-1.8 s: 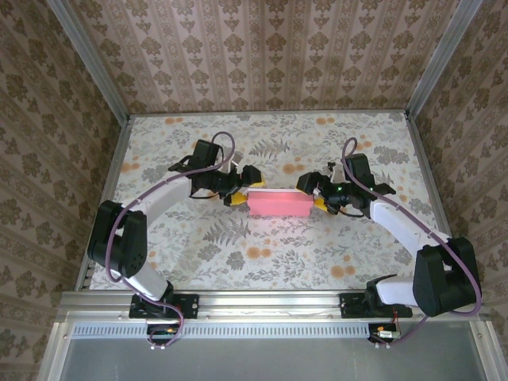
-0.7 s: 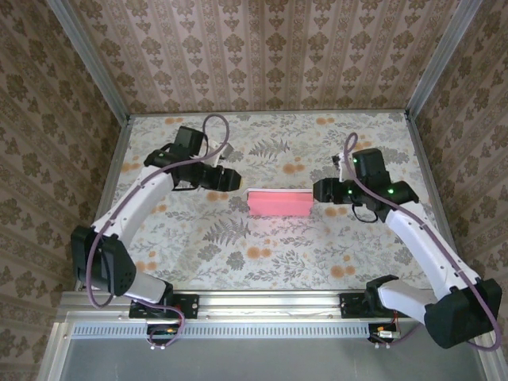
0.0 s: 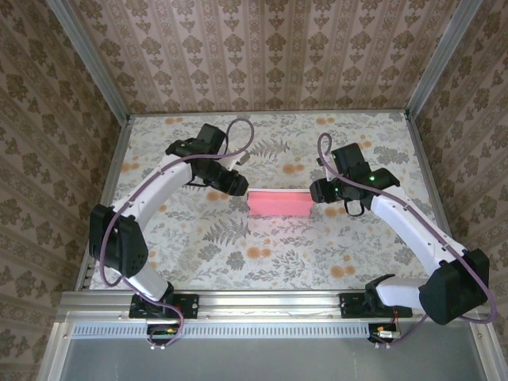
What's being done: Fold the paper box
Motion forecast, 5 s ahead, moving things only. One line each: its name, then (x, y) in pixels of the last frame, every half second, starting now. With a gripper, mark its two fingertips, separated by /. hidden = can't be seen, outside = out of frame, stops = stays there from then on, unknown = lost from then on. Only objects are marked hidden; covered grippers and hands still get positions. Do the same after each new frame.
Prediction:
robot's left gripper: (238, 189)/(246, 192) (241, 190)/(246, 192) (243, 190)/(247, 191) (247, 192)/(248, 192) (249, 191)/(249, 191) (250, 191)/(250, 191) (250, 196)/(251, 196) (250, 196)/(250, 196) (250, 196)/(251, 196) (249, 196)/(252, 197) (244, 189)/(249, 190)
robot's right gripper: (314, 192)/(325, 189) (314, 193)/(323, 191) (315, 194)/(321, 192) (315, 194)/(318, 193) (315, 194)/(315, 194) (315, 194)/(315, 194) (316, 199)/(316, 199) (316, 193)/(323, 192) (312, 186)/(314, 186) (312, 194)/(312, 194) (312, 196)/(312, 196)

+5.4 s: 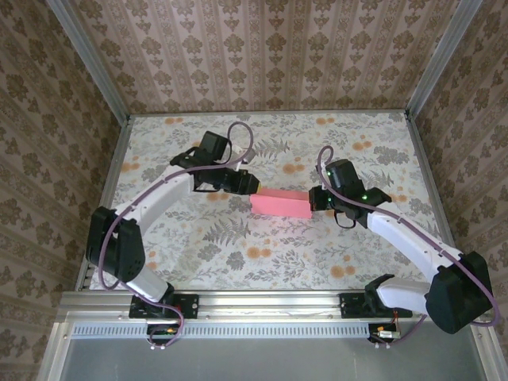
pink paper box: (281, 203) (281, 203) (281, 203) (282, 211) (282, 226) (282, 230) (282, 230) (282, 230) (283, 227) (282, 221) (280, 218)
robot's left gripper: (256, 189)/(260, 189) (256, 194)/(260, 195) (256, 195)/(260, 195) (251, 204)/(255, 205) (235, 204)/(254, 209) (227, 213)/(248, 212) (226, 215)/(248, 212) (239, 215)/(260, 214) (253, 210)/(273, 208) (243, 194)/(264, 192) (187, 177)/(212, 175)
robot's right gripper: (311, 196)/(312, 196) (310, 196)/(311, 196) (311, 196)/(311, 196) (308, 210)/(310, 210) (294, 218)/(315, 215) (301, 222)/(325, 225) (302, 226)/(327, 232) (298, 225)/(321, 230) (292, 218)/(313, 222) (290, 199)/(313, 205) (316, 180)/(342, 185)

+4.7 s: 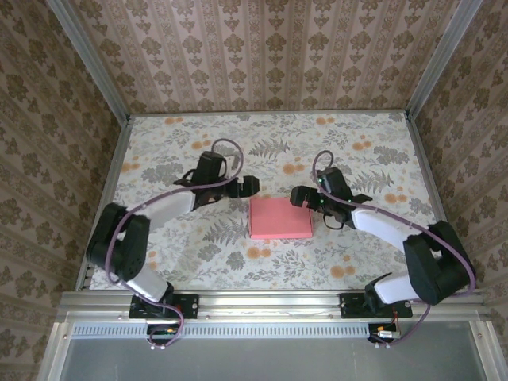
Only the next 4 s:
robot's left gripper: (236, 187)/(257, 186) (177, 183)/(202, 180) (152, 189)/(180, 186) (156, 180)/(183, 180) stops
robot's right gripper: (295, 195)/(319, 201) (320, 178)/(347, 184) (344, 180)/(374, 184) (350, 183)/(379, 186) (347, 175)/(376, 178) (343, 176)/(372, 178) (347, 175)/(375, 177) (341, 175)/(368, 175) (340, 176)/(368, 176)

